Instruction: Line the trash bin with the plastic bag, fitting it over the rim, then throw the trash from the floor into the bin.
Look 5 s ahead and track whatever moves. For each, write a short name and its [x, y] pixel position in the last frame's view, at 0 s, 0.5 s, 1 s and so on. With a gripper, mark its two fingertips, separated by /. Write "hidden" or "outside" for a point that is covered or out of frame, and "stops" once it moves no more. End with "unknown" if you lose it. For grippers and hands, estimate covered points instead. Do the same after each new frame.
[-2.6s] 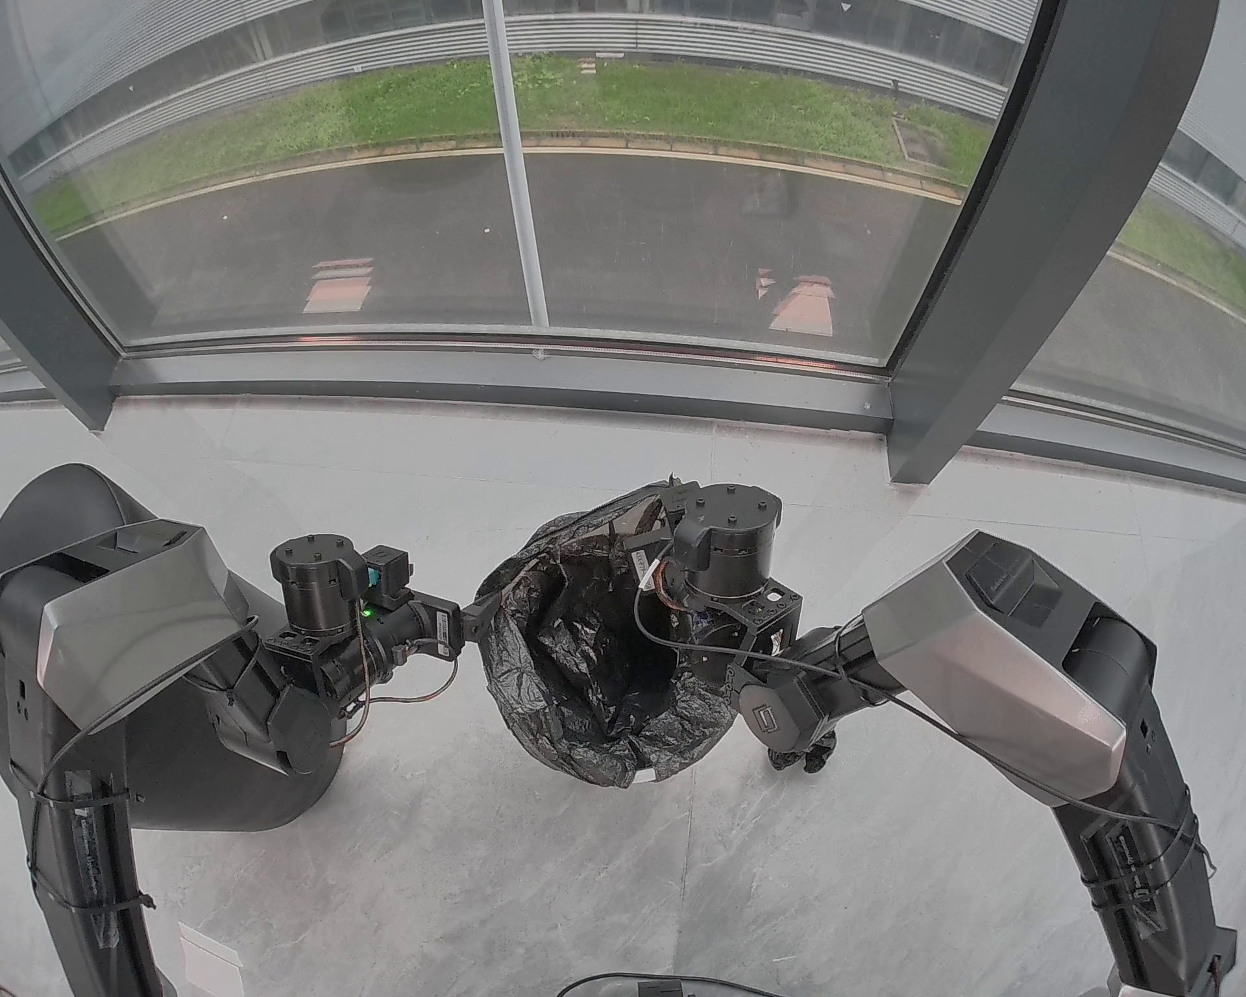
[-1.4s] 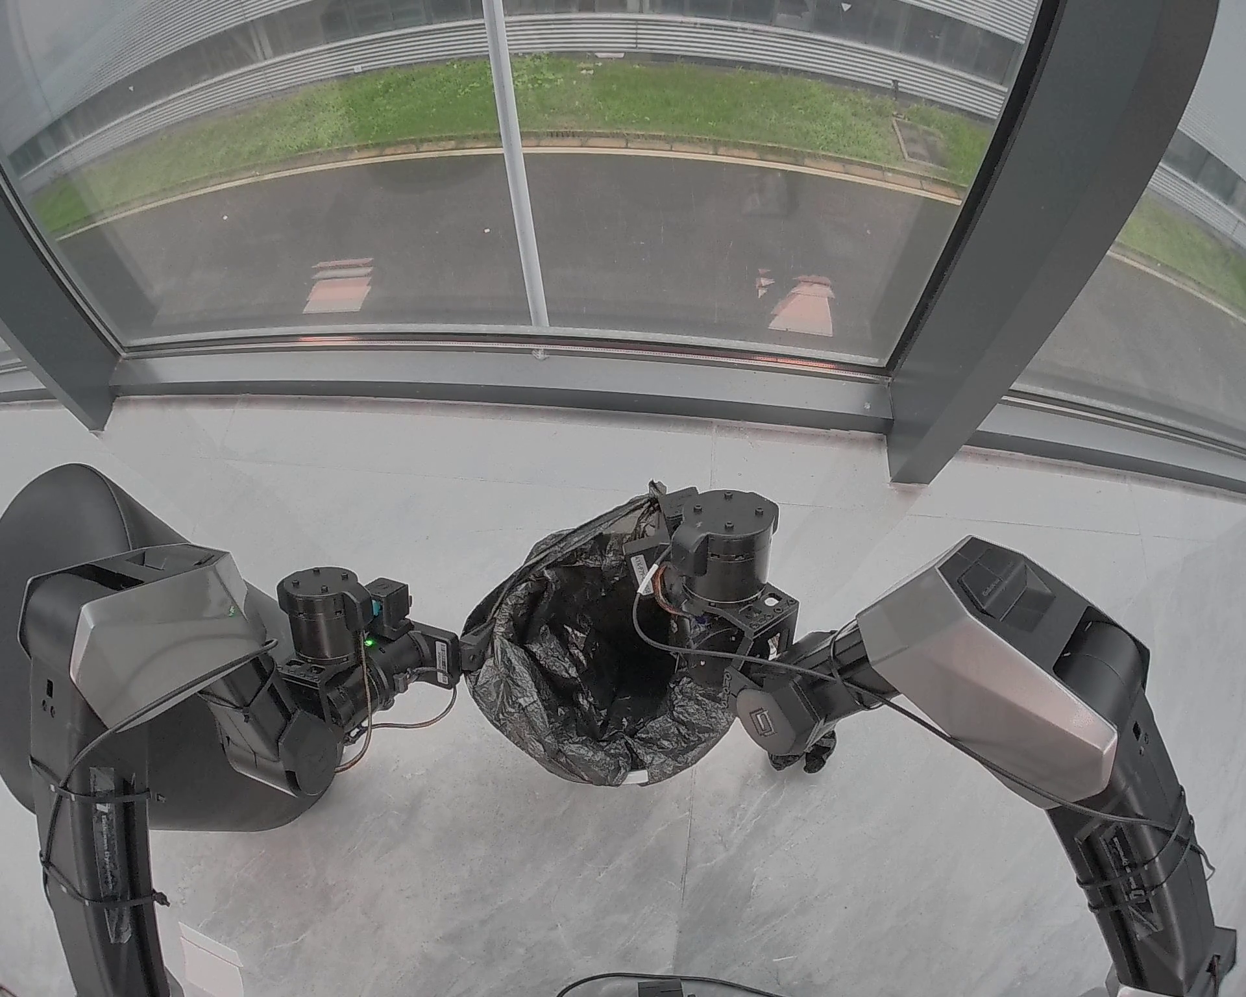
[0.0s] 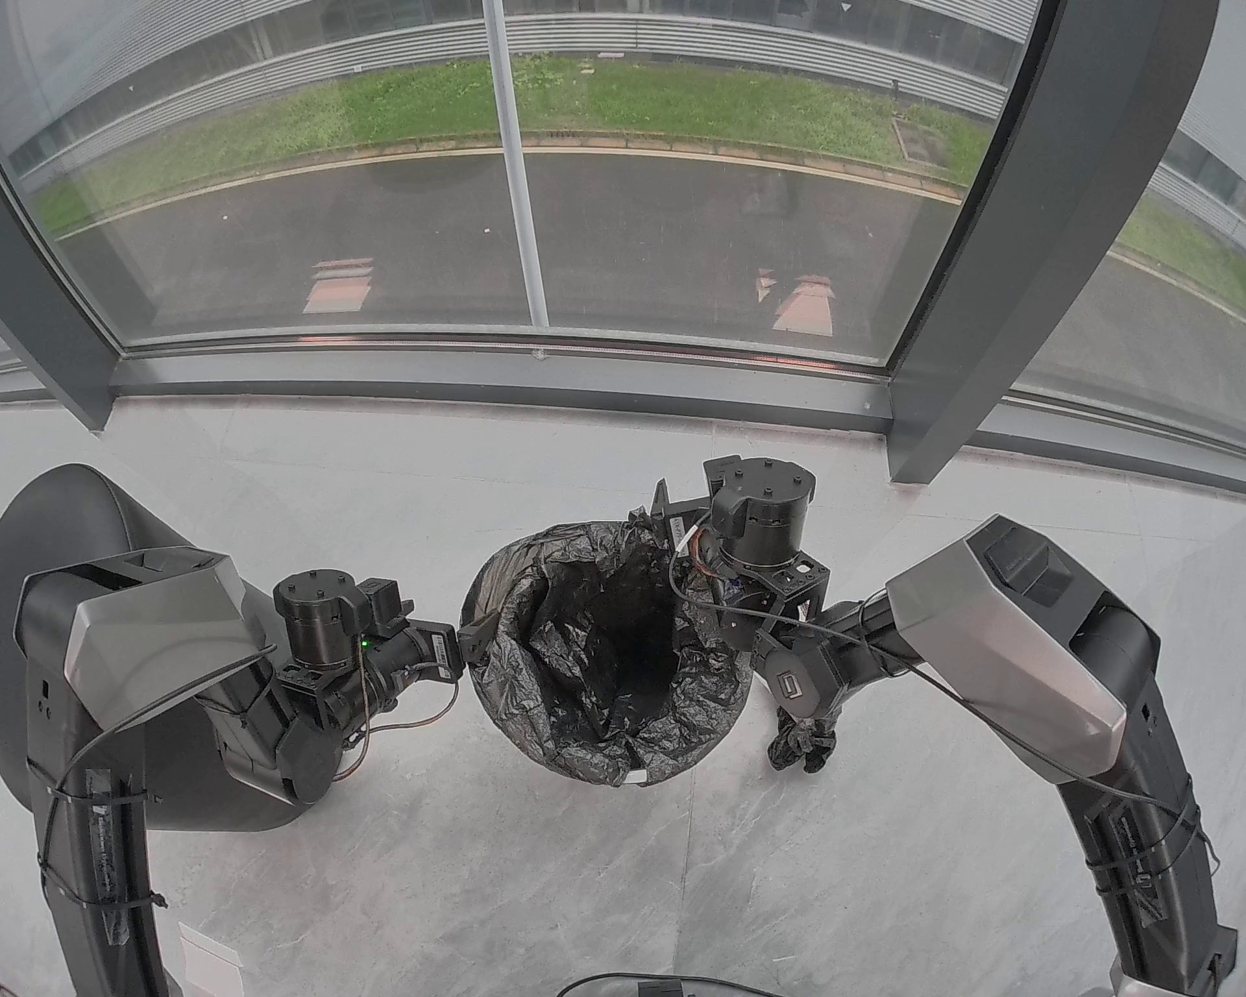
robot's left gripper: [418, 611]/[496, 620] [408, 666]/[490, 672] [422, 677]/[513, 689] [420, 676]/[509, 684] [411, 689]/[499, 696] [425, 683]/[516, 692] [379, 672]/[472, 670] [384, 688]/[473, 683] [397, 699]/[483, 693] [423, 703]/[510, 698] [407, 714]/[494, 710]
robot's right gripper: [665, 488]/[761, 469] [683, 556]/[784, 538] [757, 533]/[858, 538] [767, 527]/[867, 534] stops

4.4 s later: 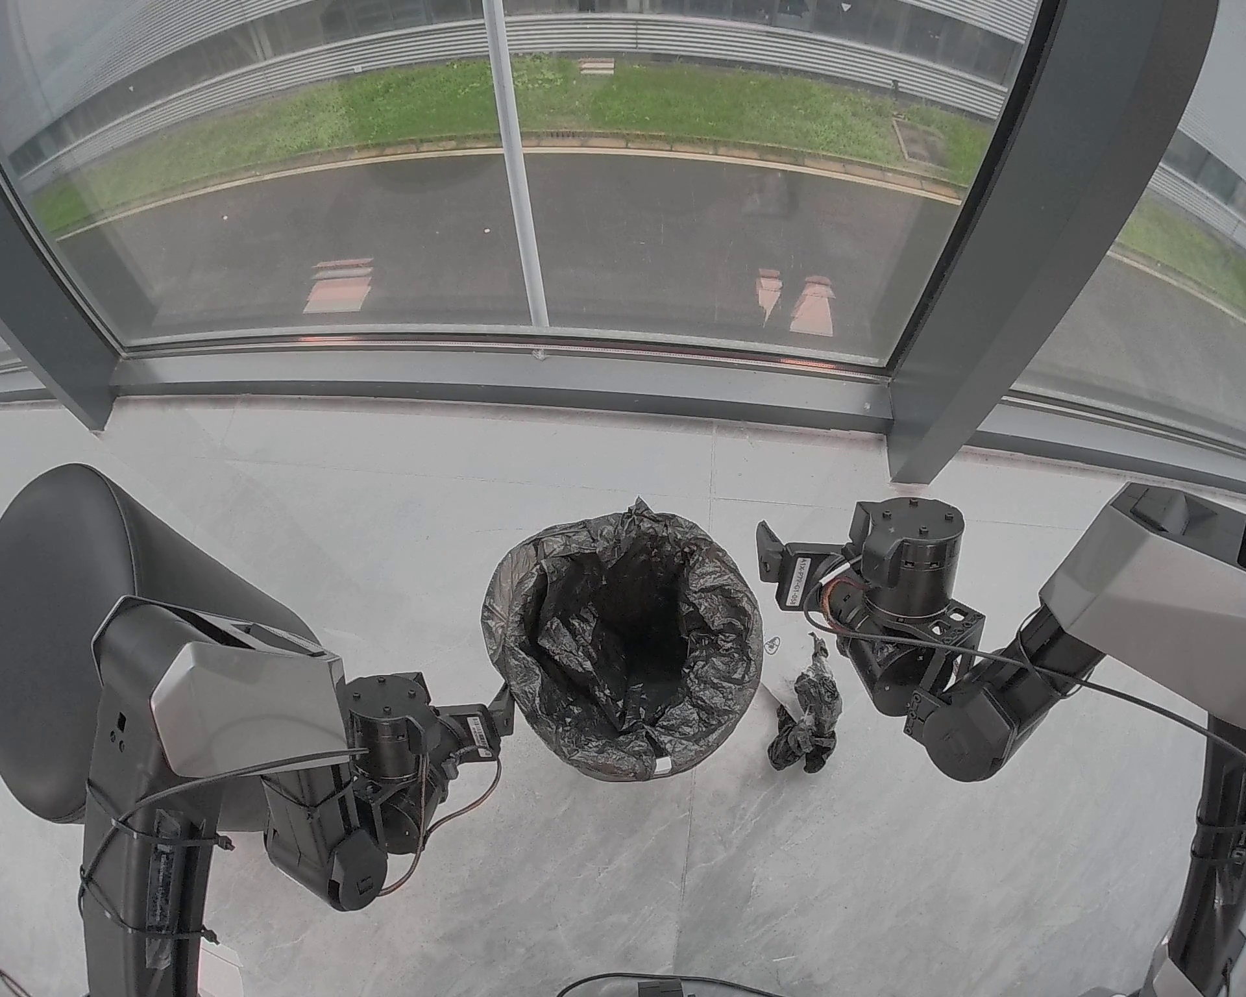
robot's left gripper: [422, 699]/[509, 693] [416, 714]/[503, 710] [381, 667]/[472, 658] [453, 619]/[553, 617] [524, 577]/[596, 535] [549, 598]/[617, 557] [564, 620]/[633, 583] [593, 657]/[666, 625] [599, 670]/[675, 639] [551, 641]/[631, 602] [362, 588]/[435, 544]
robot's right gripper: [766, 531]/[863, 537] [768, 529]/[866, 536] [768, 530]/[866, 537] [768, 530]/[865, 537] [768, 533]/[865, 539] [763, 534]/[860, 539] [762, 540]/[858, 544] [762, 541]/[858, 545] [763, 543]/[859, 547] [763, 545]/[859, 548] [782, 619]/[870, 599]

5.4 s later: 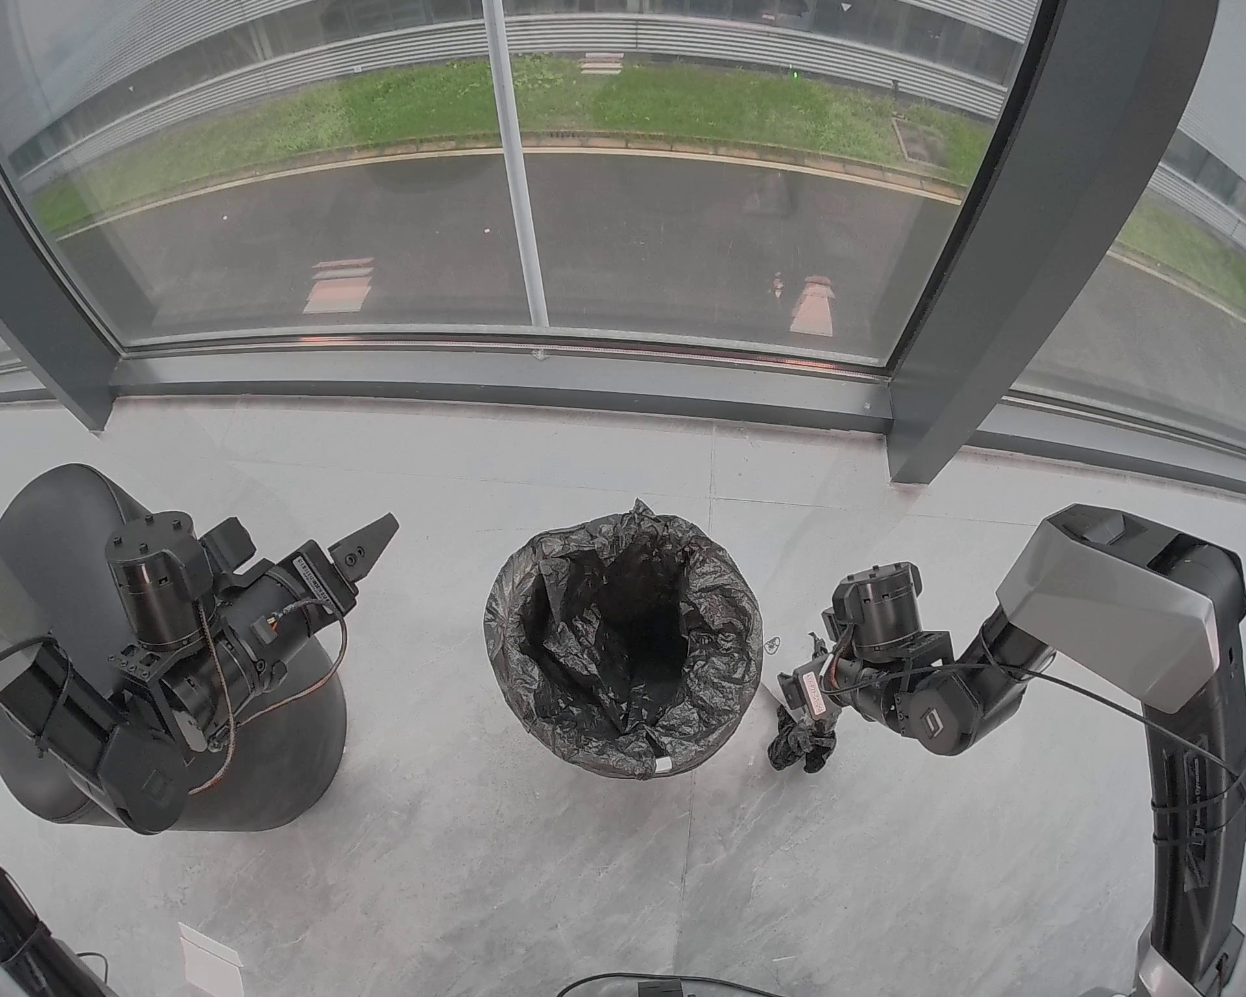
crumpled black and white plastic trash: [798, 697] [798, 697] [798, 697] [798, 697] [798, 697] [799, 697] [804, 682] [811, 650] [807, 571] [798, 468] [723, 446]
robot's left gripper: [326, 571]/[395, 529] [312, 564]/[377, 523] [315, 574]/[380, 535] [320, 584]/[385, 545] stops
robot's right gripper: [786, 678]/[864, 641] [775, 655]/[849, 622] [783, 674]/[854, 642] [771, 671]/[842, 645] [759, 646]/[831, 628] [758, 647]/[830, 631] [793, 642]/[796, 641] [795, 606]/[799, 606] [830, 504]/[834, 503] [820, 372]/[825, 372] [698, 350]/[704, 350]

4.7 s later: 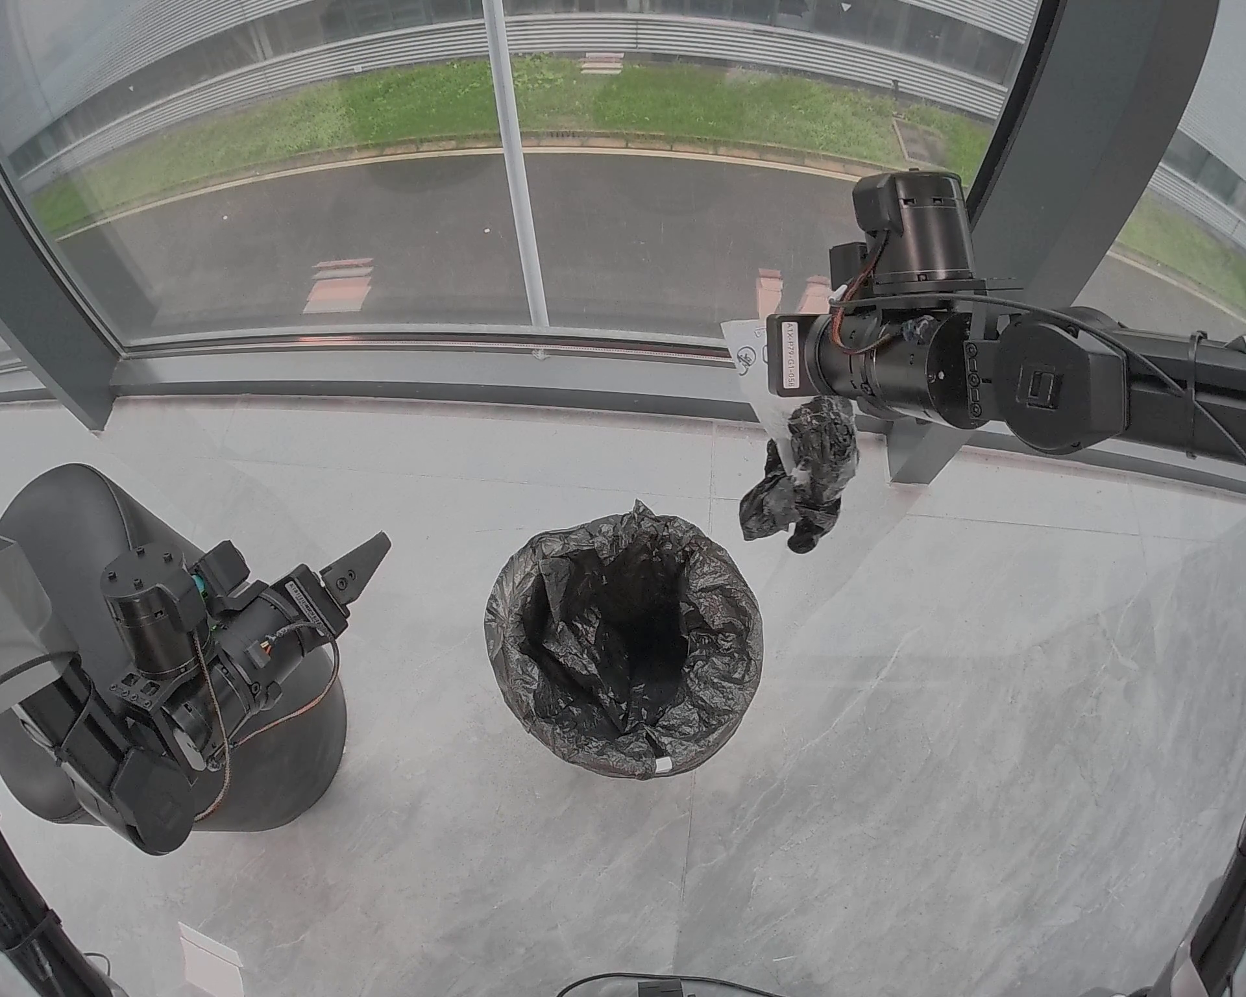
round trash bin: [623, 646] [623, 646] [623, 646] [623, 646] [623, 646] [623, 646] [623, 646] [623, 646] [623, 646] [623, 670] [629, 695]
black plastic bin liner: [623, 645] [623, 645] [623, 645] [623, 645] [623, 645] [623, 645] [623, 645] [623, 645] [623, 645] [623, 668] [629, 693]
crumpled black and white plastic trash: [794, 434] [687, 452] [627, 537] [624, 589] [620, 641] [620, 666] [622, 671] hidden hidden [644, 652] [648, 676]
robot's right gripper: [790, 352]/[795, 352] [657, 372]/[663, 371] [581, 458]/[587, 456] [567, 516]/[573, 514] [573, 552]/[579, 551] [573, 581]/[602, 571] [532, 598]/[640, 560] [538, 635]/[639, 602] [569, 630]/[659, 606] [594, 741]/[673, 709] [615, 764]/[691, 731]

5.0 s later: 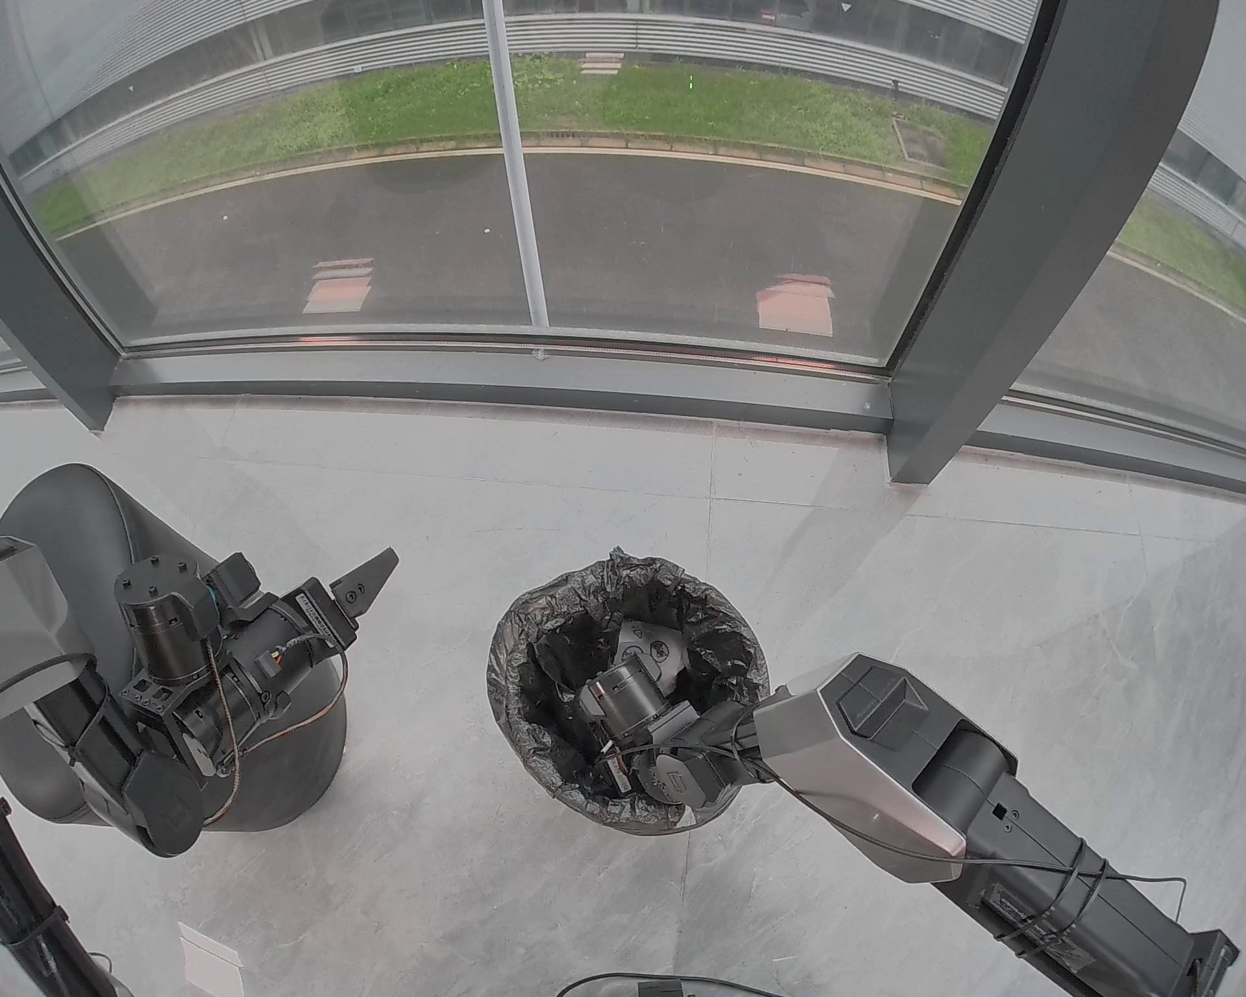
round trash bin: [629, 695] [648, 744] [649, 737] [650, 726] [652, 709] stops
black plastic bin liner: [629, 693] [648, 742] [649, 735] [650, 724] [652, 707] stops
crumpled black and white plastic trash: [648, 676] [670, 724] [668, 714] [664, 701] hidden hidden hidden [664, 695] stops
robot's left gripper: [329, 598]/[395, 563] [331, 600]/[397, 565] [335, 602]/[402, 568] [335, 604]/[402, 570] [336, 603]/[403, 569] [332, 586]/[398, 554] [335, 590]/[403, 560] [353, 584]/[439, 568] [278, 566]/[398, 581] [187, 619]/[302, 656] [84, 686]/[181, 724]
robot's right gripper: [615, 764]/[691, 731] [662, 821]/[732, 776] [642, 778]/[711, 734] [630, 746]/[701, 700] [622, 718]/[696, 670] [609, 679]/[692, 627] [617, 609]/[713, 553] [703, 535]/[813, 483] [969, 618]/[1070, 539] [1141, 552]/[1231, 488] outside

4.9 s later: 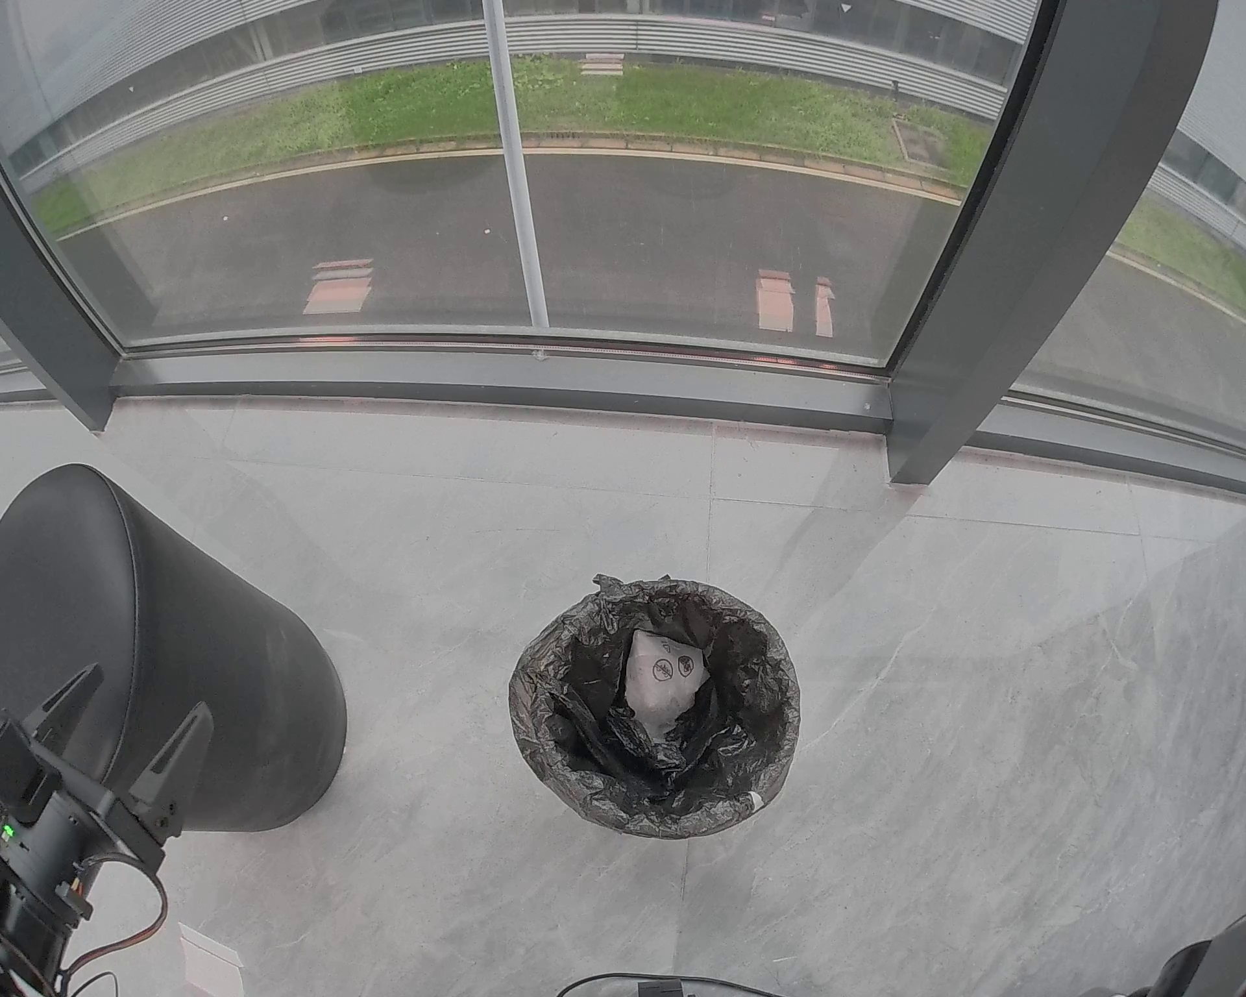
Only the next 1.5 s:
robot's left gripper: [108, 675]/[209, 716] [1, 751]/[77, 777] outside/[11, 802] [3, 826]/[76, 841]

